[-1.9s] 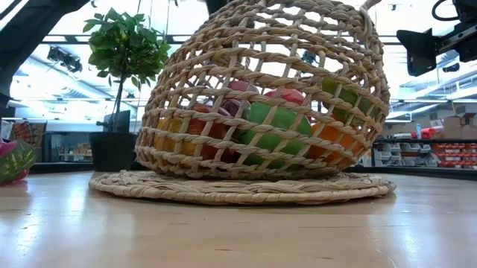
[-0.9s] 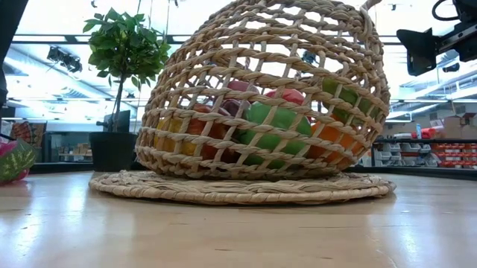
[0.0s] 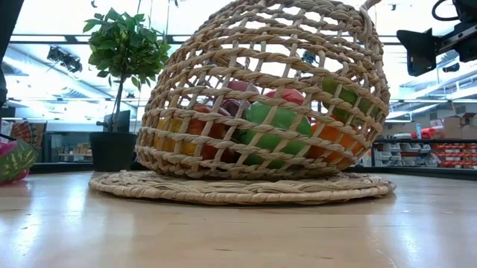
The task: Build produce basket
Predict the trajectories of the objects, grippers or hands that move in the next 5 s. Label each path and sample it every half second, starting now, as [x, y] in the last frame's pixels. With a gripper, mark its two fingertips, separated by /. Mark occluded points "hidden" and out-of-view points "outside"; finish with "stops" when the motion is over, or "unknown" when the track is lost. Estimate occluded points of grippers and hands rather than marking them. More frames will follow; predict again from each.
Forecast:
red round fruit: hidden hidden hidden hidden [297, 75] [304, 98] [304, 116] [302, 122] stops
robot's left gripper: outside outside outside outside [296, 71]/[281, 78] [285, 83]/[282, 83] [279, 66]/[287, 62] outside [135, 14]/outside [37, 81]/outside [25, 127]/outside

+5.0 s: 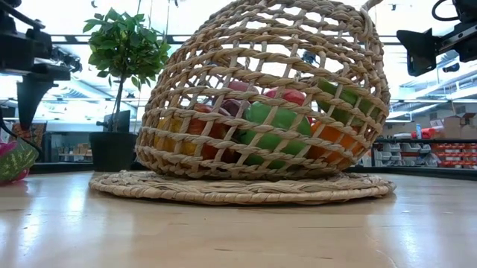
purple grape bunch: [9, 161] [9, 161] [9, 161] [9, 155] [22, 141] [73, 92] [168, 2] hidden hidden hidden hidden
robot's left gripper: [26, 127]/outside [26, 145]/outside [29, 163]/outside [20, 166]/outside [29, 155]/outside [92, 108]/[80, 109] outside outside outside outside outside

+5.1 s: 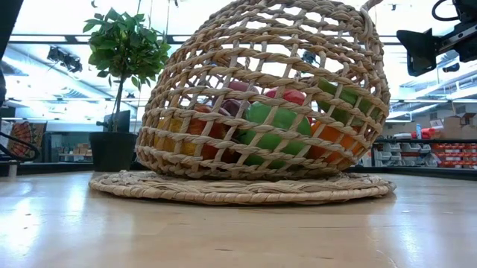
purple grape bunch: hidden hidden hidden [262, 65] [273, 81] [285, 99] [287, 103] stops
dark red pomegranate: [238, 98] [238, 98] [238, 98] [238, 98] [229, 97] [218, 98] stops
robot's left gripper: outside outside outside [305, 21]/[309, 14] [274, 71]/[279, 62] [279, 17]/outside [253, 1]/outside outside outside [140, 7]/outside [128, 46]/[124, 37]
robot's right gripper: [450, 2]/[397, 36] [450, 2]/[397, 36] [450, 2]/[397, 36] [450, 2]/[397, 36] [450, 0]/[397, 35] [449, 0]/[397, 35] outside/[397, 33] [429, 29]/[387, 55] [396, 50]/[371, 70] [393, 48]/[370, 68] [392, 49]/[370, 69]

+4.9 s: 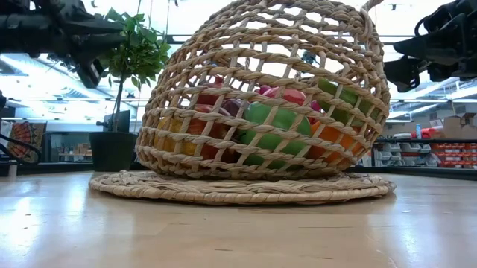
robot's left gripper: [128, 42]/[125, 32] [122, 72]/[118, 66] [106, 112]/[100, 112] [108, 97]/[102, 96] stops

